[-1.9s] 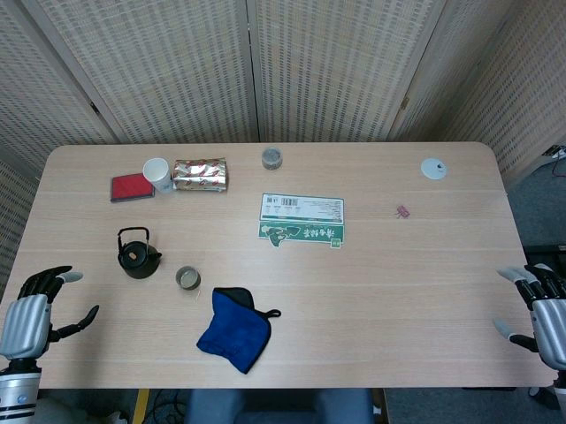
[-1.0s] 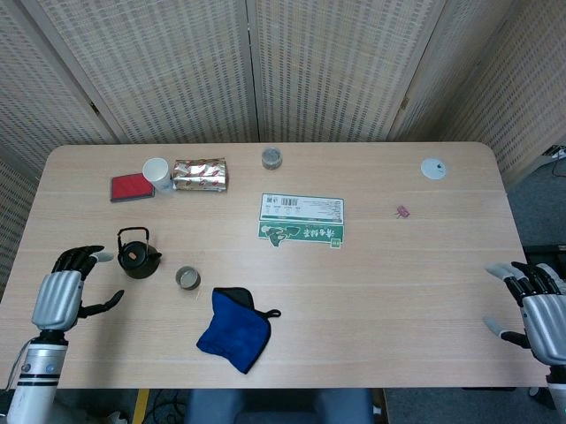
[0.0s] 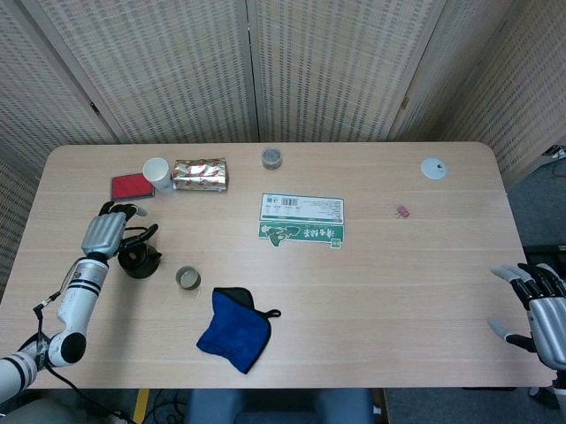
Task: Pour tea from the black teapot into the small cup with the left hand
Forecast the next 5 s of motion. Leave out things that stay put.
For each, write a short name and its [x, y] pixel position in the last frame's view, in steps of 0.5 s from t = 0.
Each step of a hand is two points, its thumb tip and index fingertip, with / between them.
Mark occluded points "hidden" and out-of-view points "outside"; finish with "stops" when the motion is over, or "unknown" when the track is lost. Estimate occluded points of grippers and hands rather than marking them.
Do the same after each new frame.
left robot hand: [157, 226]/[146, 214] [153, 223]/[135, 217] [151, 226]/[134, 226] [149, 229]/[131, 229] [146, 240]/[128, 237] [143, 262]/[124, 249] [149, 268]/[139, 245] [149, 269]/[142, 240] [142, 269]/[137, 241] [138, 277]/[134, 246] [141, 282]/[126, 262]
right robot hand: [489, 320]/[492, 269] [482, 323]/[483, 273] [478, 325]/[478, 275] [477, 323]/[478, 274] [476, 323]/[477, 273] [479, 323]/[480, 274] [481, 323]/[483, 273] [484, 322]/[486, 273] [485, 322]/[487, 273] [486, 322]/[489, 273] [494, 314]/[499, 264]

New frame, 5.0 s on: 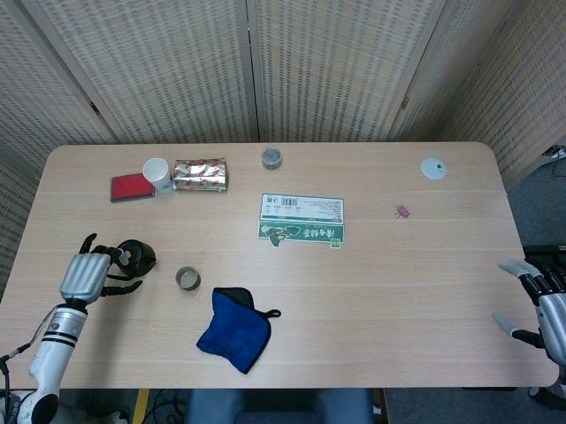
black teapot: [135, 259] [135, 259] [135, 259] [135, 261] [135, 263] [134, 267] [134, 269] [125, 272] [120, 271] [122, 268] [134, 270]
left robot hand: [141, 282]/[126, 262] [143, 287]/[126, 269] [144, 291]/[123, 269] [145, 294]/[122, 271] [145, 298]/[121, 273] [148, 300]/[122, 276] [151, 284]/[125, 271] [142, 266]/[117, 265] [135, 254]/[112, 258] [135, 252]/[115, 253] [147, 255]/[129, 254]

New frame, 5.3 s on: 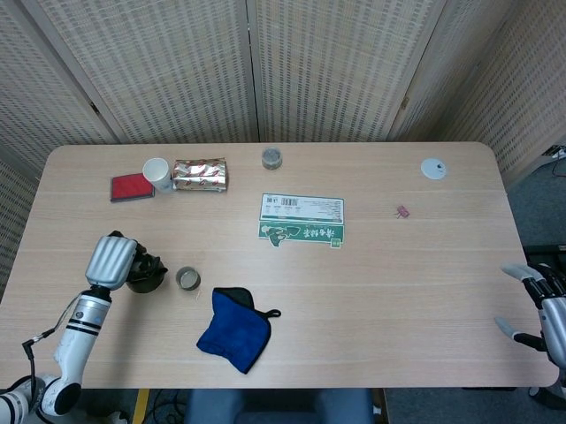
black teapot: [144, 271] [151, 270] [156, 268] [157, 264] [158, 262] [158, 261] [158, 261] [157, 260] [154, 257] stops
left robot hand: [158, 259]/[141, 256] [166, 261]/[151, 257] [172, 261]/[159, 257] [176, 261]/[164, 256] stops

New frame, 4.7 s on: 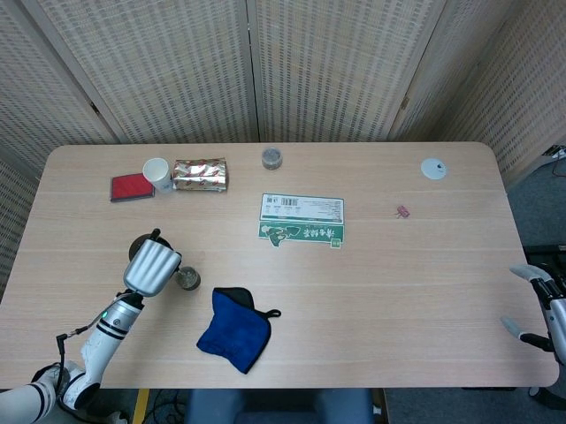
black teapot: [152, 255] [152, 255] [154, 257] [159, 259] [157, 261] [146, 261] [135, 260] [133, 263] [136, 265] stops
left robot hand: [179, 262]/[167, 258] [179, 262]/[167, 258] [180, 262]/[169, 258] [178, 255]/[164, 252] [166, 249]/[152, 248] [153, 243]/[136, 246] [144, 240]/[123, 245] [144, 244]/[123, 248] [149, 248]/[128, 250] [154, 253]/[132, 252] [158, 256]/[135, 248]

